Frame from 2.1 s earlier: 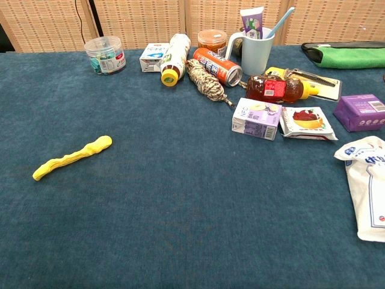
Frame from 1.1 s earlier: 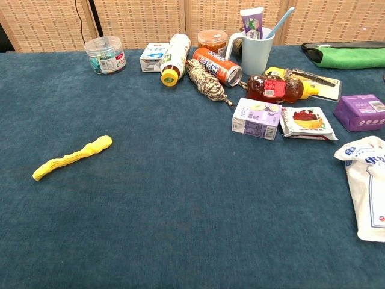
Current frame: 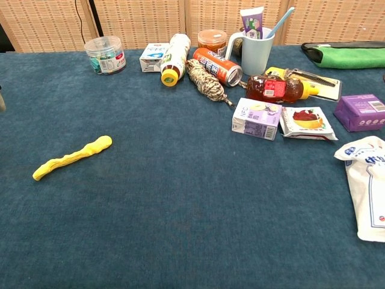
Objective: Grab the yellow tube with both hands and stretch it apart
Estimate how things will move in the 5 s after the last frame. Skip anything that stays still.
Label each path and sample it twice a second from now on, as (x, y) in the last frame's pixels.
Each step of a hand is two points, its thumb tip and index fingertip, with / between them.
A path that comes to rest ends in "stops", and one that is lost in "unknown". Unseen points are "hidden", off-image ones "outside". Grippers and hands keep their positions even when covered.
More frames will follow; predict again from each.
yellow clay tube: (73, 157) (73, 157) (73, 157) (73, 157) (73, 157) (73, 157) (71, 157) (69, 158) (57, 150) (44, 130) (42, 108)
left robot hand: (0, 137)/(4, 110) (30, 158)/(38, 134) (45, 171)/(52, 146) (45, 177)/(60, 136) (48, 177)/(61, 139) (49, 178)/(58, 154) (45, 172)/(52, 160) (42, 168)/(51, 162) (30, 149)/(41, 147) (16, 120)/(30, 121) (13, 92)/(29, 97)

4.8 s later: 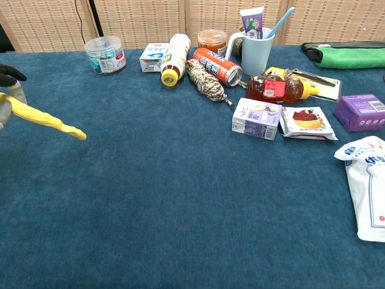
yellow clay tube: (37, 116) (50, 95) (81, 70) (118, 44) (156, 42) (182, 50) (192, 59) (192, 62) (187, 66) (188, 70) (190, 72)
left robot hand: (8, 102)/(25, 106) (19, 76)/(37, 83) (50, 45)/(69, 53) (87, 13)/(106, 22) (128, 6)/(145, 16) (156, 15)/(172, 23) (171, 25)/(185, 35) (171, 28)/(185, 38) (167, 31)/(180, 41) (170, 35)/(183, 46) (170, 40)/(183, 50)
right robot hand: outside outside (384, 93)/(360, 67) (322, 103)/(296, 78) (265, 116)/(242, 92) (233, 117)/(212, 98) (212, 115)/(195, 99) (206, 116)/(194, 105) (202, 117)/(193, 108) (200, 117)/(191, 111) (204, 113)/(193, 114)

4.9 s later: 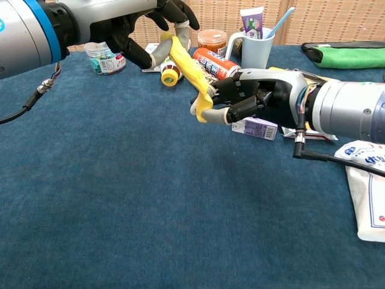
yellow clay tube: (189, 72) (191, 73) (187, 73) (187, 74) (184, 71) (177, 54) (171, 45) (158, 49) (145, 54) (88, 39) (29, 20)
left robot hand: (170, 40)/(183, 50) (166, 39)/(180, 49) (161, 37)/(174, 47) (161, 38)/(174, 47) (155, 26)/(167, 36) (137, 7)/(151, 9) outside outside outside outside outside
right robot hand: (203, 114)/(192, 113) (212, 109)/(197, 118) (216, 110)/(199, 122) (217, 112)/(201, 125) (220, 116)/(205, 130) (229, 123)/(214, 136) (245, 127)/(230, 140) (259, 127)/(244, 140) (270, 123)/(255, 136) (279, 117)/(264, 129) (286, 111)/(271, 123)

